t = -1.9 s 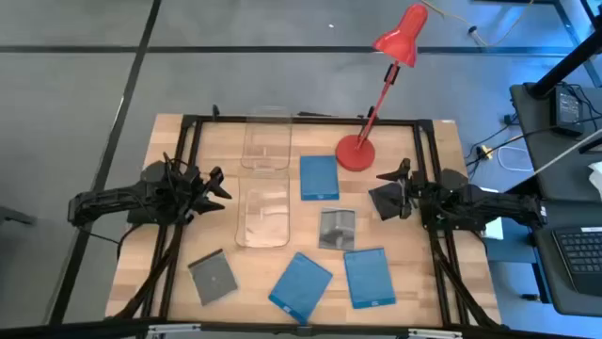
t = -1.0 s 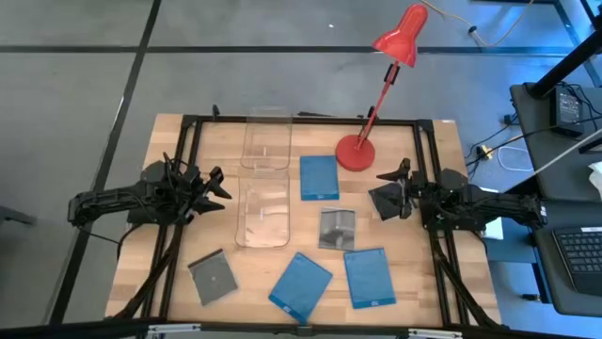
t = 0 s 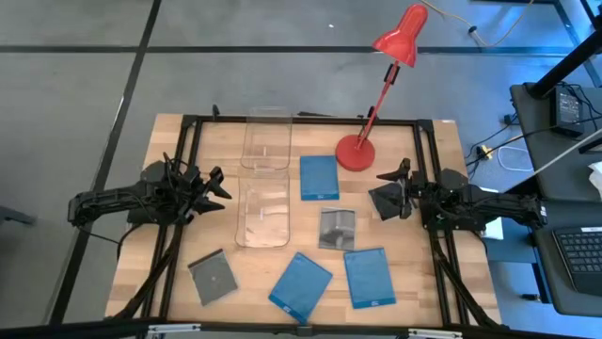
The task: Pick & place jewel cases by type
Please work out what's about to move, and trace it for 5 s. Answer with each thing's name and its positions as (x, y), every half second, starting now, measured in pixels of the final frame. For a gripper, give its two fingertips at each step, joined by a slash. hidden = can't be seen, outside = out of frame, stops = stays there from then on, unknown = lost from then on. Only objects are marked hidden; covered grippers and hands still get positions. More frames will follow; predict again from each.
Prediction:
robot's left gripper: (231, 199)/(225, 208) (231, 199)/(225, 207) (231, 199)/(225, 208) (228, 166)/(225, 176) (228, 164)/(225, 172) (223, 161)/(220, 170) (223, 161)/(221, 171) (225, 158)/(222, 166) (242, 156)/(239, 164) (286, 165)/(283, 175) (321, 187)/(320, 199)
robot's right gripper: (376, 192)/(376, 178) (376, 192)/(376, 178) (379, 179)/(377, 173) (380, 183)/(376, 179) (381, 187)/(377, 182) (375, 183)/(376, 175) (360, 187)/(366, 179) (359, 189)/(365, 182) (357, 187)/(364, 180) stops

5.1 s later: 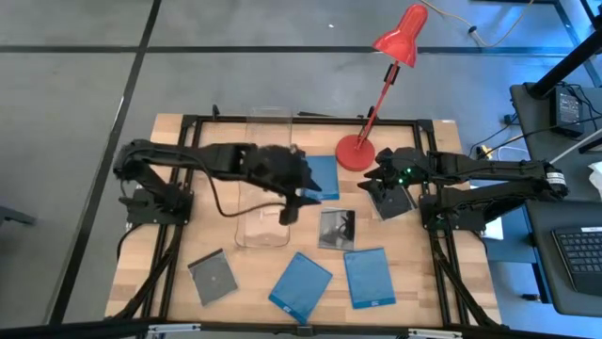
robot's left gripper: (322, 193)/(322, 204) (330, 232)/(331, 241) (334, 246)/(334, 252) (335, 249)/(336, 255) (337, 255)/(337, 257) (336, 252)/(336, 253) (331, 251)/(331, 251) stops
robot's right gripper: (358, 185)/(364, 177) (357, 191)/(363, 183) (358, 202)/(363, 192) (366, 205)/(371, 195) (362, 206)/(367, 196) (353, 211)/(358, 200) (350, 205)/(354, 196) (348, 210)/(351, 200) (346, 215)/(348, 206) (348, 222)/(349, 214) (351, 224)/(350, 216)

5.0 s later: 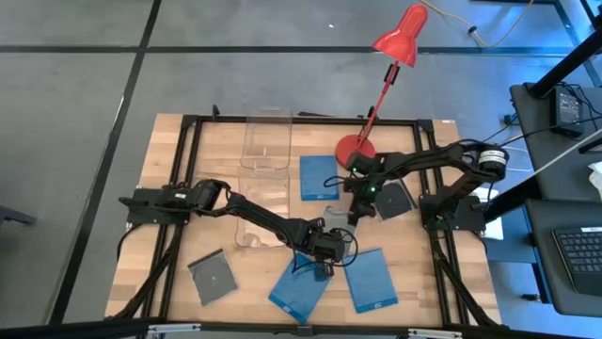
grey slim CD jewel case: (338, 228) (338, 227) (337, 230) (337, 235) (338, 242) (336, 245) (336, 246) (339, 247) (340, 247) stops
blue Blu-ray case: (370, 281) (370, 281) (370, 283) (371, 285) (371, 286) (371, 286) (373, 286) (378, 287) stops
robot's left gripper: (330, 250)/(330, 250) (330, 249)/(330, 249) (330, 252)/(330, 252) (325, 255)/(325, 256) (324, 257)/(324, 257) (324, 259)/(324, 259) (324, 260)/(324, 260) (323, 261)/(323, 261) (324, 260)/(324, 260) (325, 259)/(325, 259) (322, 252)/(322, 252)
robot's right gripper: (351, 224)/(350, 216) (351, 223)/(349, 215) (353, 226)/(349, 218) (364, 241)/(358, 234) (366, 247)/(357, 239) (359, 256)/(348, 247) (358, 259)/(345, 249) stops

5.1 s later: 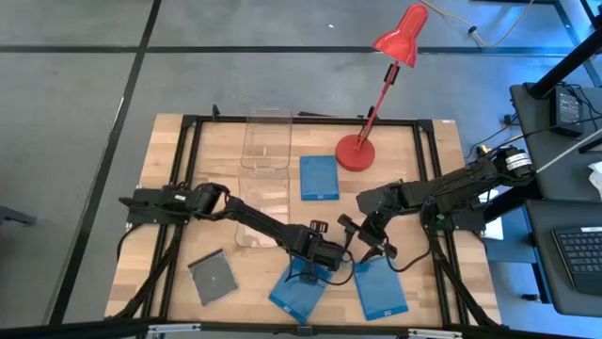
grey slim CD jewel case: (343, 250) (344, 251) (345, 254) (346, 256) (353, 261) (362, 261) stops

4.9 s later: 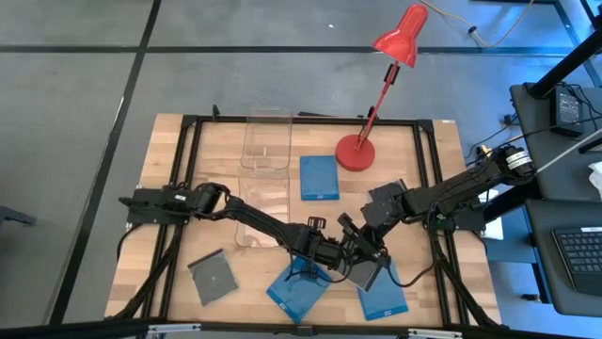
grey slim CD jewel case: (360, 262) (362, 266) (364, 269) (361, 267) (359, 264) (356, 261) (354, 260) (352, 259) (350, 257) (347, 256) (344, 256)
robot's left gripper: (322, 246)/(322, 247) (328, 254)/(328, 255) (334, 256)/(334, 257) (329, 249)/(329, 249) (327, 250)/(327, 250) (325, 245)/(325, 246) (323, 242)/(323, 242) (318, 245)/(318, 245) (315, 245)/(315, 245) (310, 243)/(310, 243) (307, 239)/(307, 239)

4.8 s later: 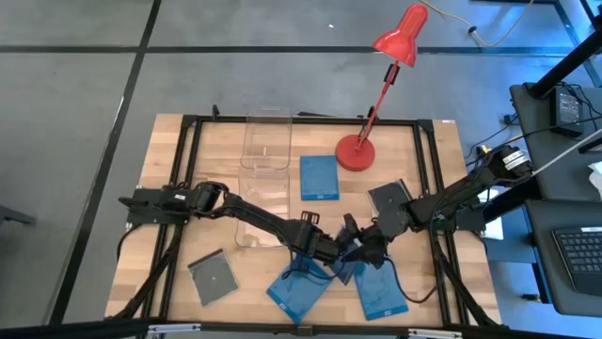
grey slim CD jewel case: (345, 255) (343, 256) (341, 252) (340, 250) (341, 247) (342, 244) stops
robot's right gripper: (340, 261)/(332, 249) (338, 261)/(330, 249) (340, 262)/(332, 248) (343, 265)/(335, 250) (348, 263)/(341, 249) (353, 262)/(348, 248) (353, 249)/(351, 235) (363, 239)/(362, 225) (363, 244)/(363, 230) (354, 221)/(356, 206) (357, 223)/(351, 209)

